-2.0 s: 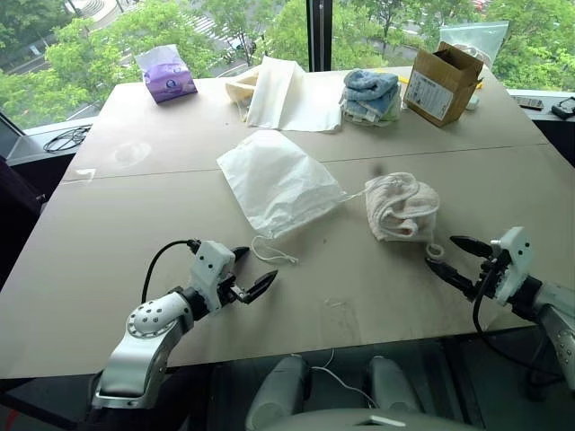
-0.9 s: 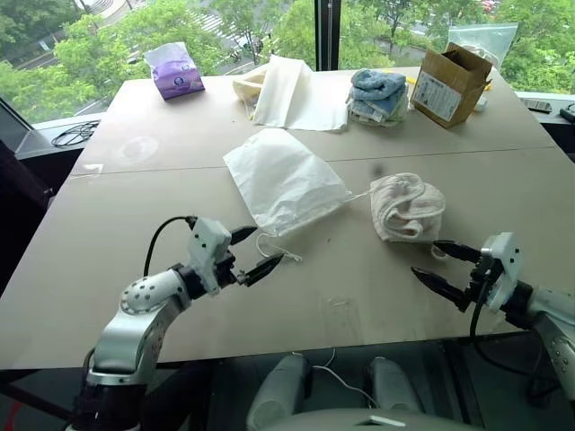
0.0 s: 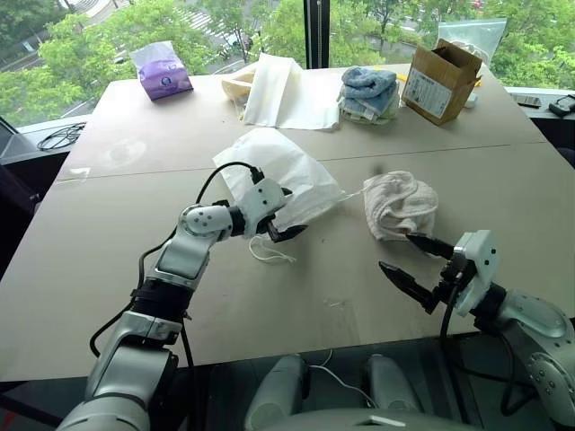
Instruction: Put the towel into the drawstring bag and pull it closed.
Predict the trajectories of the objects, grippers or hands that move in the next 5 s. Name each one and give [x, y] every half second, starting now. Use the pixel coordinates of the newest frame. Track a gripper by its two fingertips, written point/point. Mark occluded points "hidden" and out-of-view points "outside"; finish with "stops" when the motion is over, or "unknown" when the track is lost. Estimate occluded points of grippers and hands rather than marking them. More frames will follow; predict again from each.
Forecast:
white drawstring bag: [277, 181] [275, 179] [274, 172] [270, 160] [278, 137] [277, 135] [273, 135] [273, 135] [283, 138] [309, 142] [324, 154]
pale pink towel: [400, 207] [400, 207] [400, 207] [400, 207] [398, 206] [397, 209] [398, 214] [400, 216] [384, 206] [345, 181] [343, 219]
left gripper: [293, 192]/[308, 226] [288, 179]/[305, 215] [281, 171]/[296, 207] [279, 181]/[285, 192] [263, 136]/[267, 142] [254, 129]/[259, 133] [249, 129]/[252, 133] [251, 130]/[254, 133] [265, 132]/[269, 134] [294, 136]/[299, 138] [309, 150]/[313, 152]
right gripper: [405, 235]/[378, 261] [403, 230]/[377, 258] [404, 229]/[378, 257] [406, 231]/[380, 259] [423, 205]/[390, 228] [420, 187]/[387, 206] [412, 198]/[385, 218] [409, 208]/[390, 222] [389, 205]/[383, 213] [349, 180]/[350, 187] [344, 216]/[347, 221]

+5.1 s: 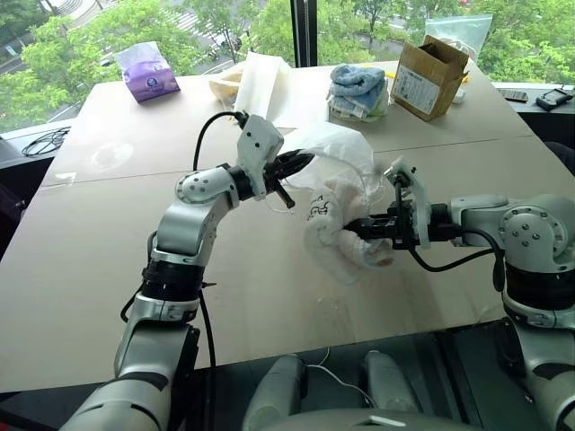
white drawstring bag: [326, 157] [311, 164] [313, 166] [322, 164] [321, 163] [318, 159] [315, 154] [314, 145] [312, 121] [319, 134] [310, 125]
pale pink towel: [344, 230] [339, 204] [350, 219] [352, 221] [341, 187] [333, 216] [340, 234] [343, 216] [345, 189] [346, 178] [349, 168]
left gripper: [311, 153]/[315, 155] [320, 172]/[323, 177] [325, 172]/[330, 175] [323, 169]/[327, 173] [322, 168]/[327, 171] [326, 161]/[331, 165] [335, 175]/[339, 179] [333, 191]/[337, 195] [326, 176]/[330, 181] [337, 170]/[341, 174] [340, 171]/[345, 175]
right gripper: [344, 226]/[348, 231] [345, 194]/[348, 199] [355, 212]/[358, 217] [357, 218]/[358, 224] [351, 188]/[351, 195] [341, 218]/[343, 224] [347, 228]/[350, 234] [352, 203]/[353, 209] [353, 180]/[350, 186] [349, 170]/[345, 176] [351, 162]/[346, 168]

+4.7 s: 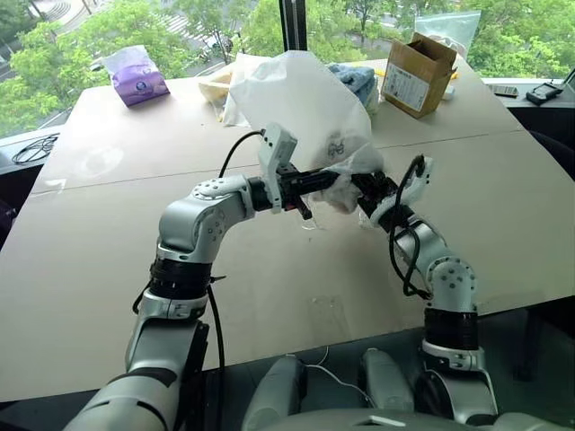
white drawstring bag: [307, 118] [312, 129] [307, 145] [314, 165] [324, 173] [325, 174] [322, 175] [323, 174] [322, 172] [323, 176] [323, 179]
pale pink towel: [346, 171] [351, 166] [347, 168] [346, 182] [346, 189] [345, 188] [342, 187] [342, 185] [342, 184] [341, 186] [341, 189]
left gripper: [336, 171]/[341, 175] [343, 171]/[348, 174] [350, 169]/[354, 172] [354, 178]/[359, 182] [357, 186]/[361, 189] [354, 173]/[358, 176] [349, 158]/[353, 161] [347, 157]/[351, 160] [347, 158]/[351, 162] [333, 156]/[340, 162] [315, 178]/[322, 186]
right gripper: [349, 163]/[344, 169] [352, 162]/[348, 167] [352, 160]/[347, 166] [348, 174]/[344, 179] [349, 183]/[345, 188] [354, 176]/[347, 180] [372, 179]/[356, 184] [398, 199]/[369, 211] [398, 200]/[384, 209] [394, 193]/[390, 197] [390, 191]/[385, 195]

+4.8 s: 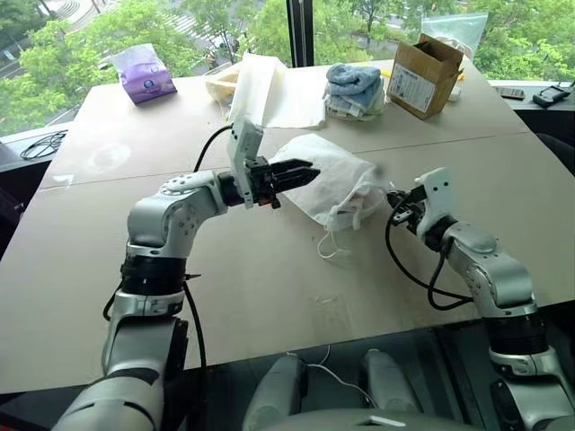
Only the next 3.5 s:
white drawstring bag: [323, 179] [323, 179] [323, 179] [323, 179] [333, 169] [347, 153] [335, 160] [333, 162]
pale pink towel: [341, 189] [341, 189] [341, 189] [341, 189] [346, 179] [352, 163] [339, 171] [337, 173]
left gripper: [314, 163]/[321, 171] [317, 199]/[324, 208] [322, 229]/[329, 237] [337, 232]/[341, 237] [288, 204]/[292, 208] [199, 163]/[202, 166] [185, 171]/[192, 175] [267, 207]/[282, 219]
right gripper: [391, 190]/[386, 194] [388, 192]/[384, 195] [386, 193]/[381, 197] [384, 193]/[379, 197] [426, 183]/[422, 186] [496, 166]/[492, 169] [489, 180]/[482, 184] [415, 225]/[395, 238]

